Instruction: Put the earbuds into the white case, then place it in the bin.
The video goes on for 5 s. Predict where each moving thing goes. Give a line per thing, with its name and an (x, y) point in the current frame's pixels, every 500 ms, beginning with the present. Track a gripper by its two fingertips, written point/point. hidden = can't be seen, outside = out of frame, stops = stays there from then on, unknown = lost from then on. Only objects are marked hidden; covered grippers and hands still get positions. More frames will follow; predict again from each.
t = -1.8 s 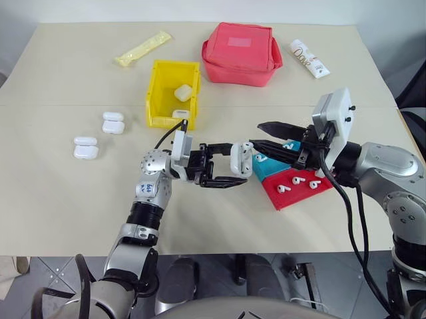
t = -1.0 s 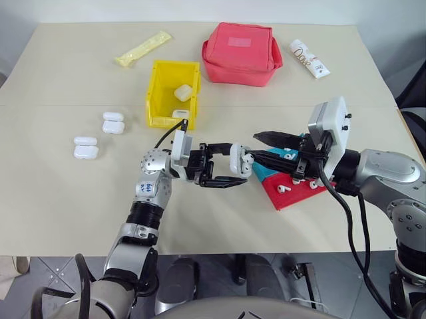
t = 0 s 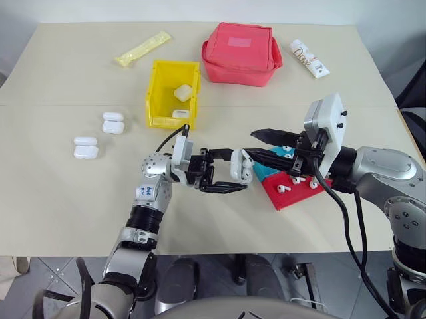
white earbud case: (241, 166) (241, 165) (240, 163) (239, 161) (239, 159) (239, 157) (240, 156) (239, 157) (236, 159) stops
white earbud: (248, 161) (247, 160) (247, 158) (245, 156) (245, 154) (245, 148) (245, 142) (244, 142) (240, 144) (241, 147) (241, 151)
white earbud: (246, 174) (246, 173) (246, 171) (244, 169) (244, 167) (245, 165) (245, 163) (244, 164) (241, 165) stops
left gripper: (245, 154)/(248, 186) (245, 153)/(248, 185) (244, 152)/(248, 183) (243, 150)/(246, 180) (243, 148)/(246, 178) (243, 146)/(247, 176) (244, 146)/(247, 175) (242, 146)/(246, 176) (239, 148)/(242, 178) stops
right gripper: (242, 150)/(250, 134) (250, 144)/(259, 129) (259, 137)/(269, 122) (262, 139)/(273, 124) (256, 143)/(268, 130) (250, 149)/(262, 137) (247, 152)/(259, 140) (254, 140)/(266, 128) (251, 127)/(263, 115) (243, 132)/(254, 120) (235, 138)/(246, 124)

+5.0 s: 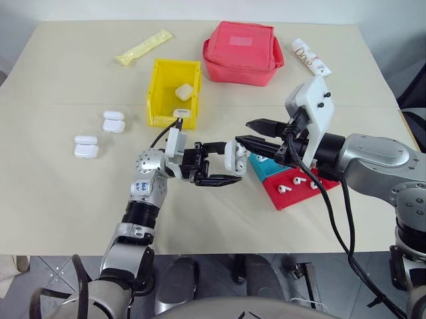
white earbud case: (235, 158) (236, 158) (238, 158) (238, 157) (239, 156) (239, 156) (240, 157) (239, 157) (242, 158) (247, 150) (246, 150)
left gripper: (238, 148)/(242, 178) (240, 147)/(244, 178) (242, 147)/(245, 177) (242, 146)/(246, 176) (243, 146)/(246, 175) (243, 146)/(247, 175) (244, 146)/(247, 176) (243, 146)/(247, 177) (245, 147)/(247, 177) (248, 139)/(248, 165) (248, 138)/(246, 164)
right gripper: (235, 138)/(246, 124) (240, 143)/(251, 129) (247, 146)/(257, 132) (249, 148)/(260, 134) (246, 150)/(257, 136) (244, 146)/(257, 133) (245, 147)/(257, 133) (246, 151)/(257, 136) (242, 143)/(248, 132) (234, 148)/(240, 142) (238, 154)/(244, 149)

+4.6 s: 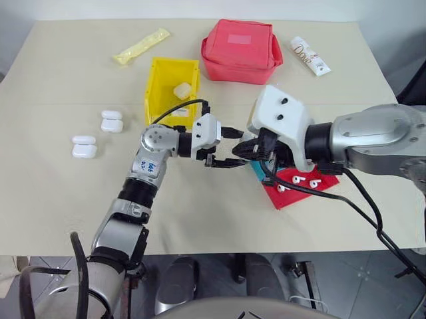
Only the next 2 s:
white earbud case: (248, 147) (246, 150) (228, 127) (197, 104) (173, 98)
left gripper: (249, 136)/(248, 161) (248, 139)/(245, 164) (227, 118)/(230, 143) (193, 97)/(204, 119) (174, 83)/(189, 107)
right gripper: (232, 152)/(240, 146) (239, 154)/(245, 150) (275, 168)/(280, 151) (287, 175)/(295, 148) (284, 178)/(297, 145)

